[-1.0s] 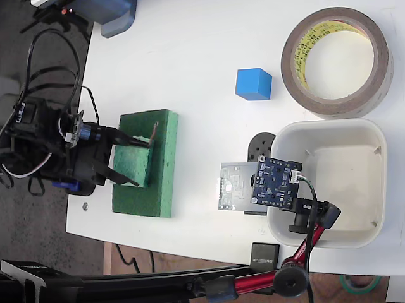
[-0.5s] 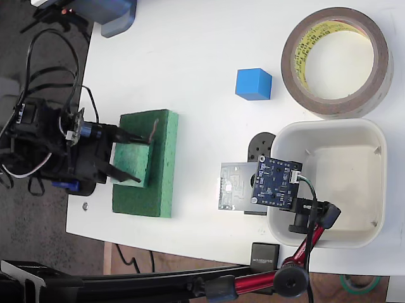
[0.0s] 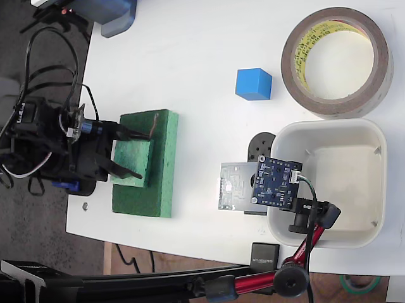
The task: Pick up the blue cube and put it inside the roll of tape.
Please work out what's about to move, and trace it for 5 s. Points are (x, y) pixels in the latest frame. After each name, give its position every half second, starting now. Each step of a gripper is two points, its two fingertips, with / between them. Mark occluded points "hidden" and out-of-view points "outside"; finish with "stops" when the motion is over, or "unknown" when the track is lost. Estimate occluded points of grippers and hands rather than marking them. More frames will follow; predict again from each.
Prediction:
blue cube: (254, 84) (254, 84) (254, 84) (254, 84) (254, 84) (254, 84) (254, 84) (254, 84) (254, 85) (254, 86) (256, 55)
black robot gripper: (150, 138)/(141, 177) (138, 135)/(131, 177) (146, 108)/(139, 153) (189, 78)/(180, 123) (222, 63)/(214, 106) (242, 57)/(235, 99) (256, 56)/(250, 96) (259, 60)/(253, 99) (260, 66)/(255, 103) (260, 70)/(257, 102) (261, 39)/(261, 73)

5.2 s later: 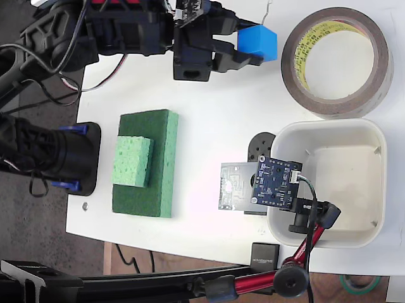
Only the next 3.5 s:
blue cube: (258, 43) (308, 34) (342, 47) (353, 53) stops
black robot gripper: (262, 27)/(262, 61) (310, 16)/(315, 52) (322, 26)/(325, 67) (276, 54)/(276, 98) (204, 97)/(201, 140) (148, 133)/(141, 174) (150, 141)/(143, 181) (150, 141)/(143, 181)

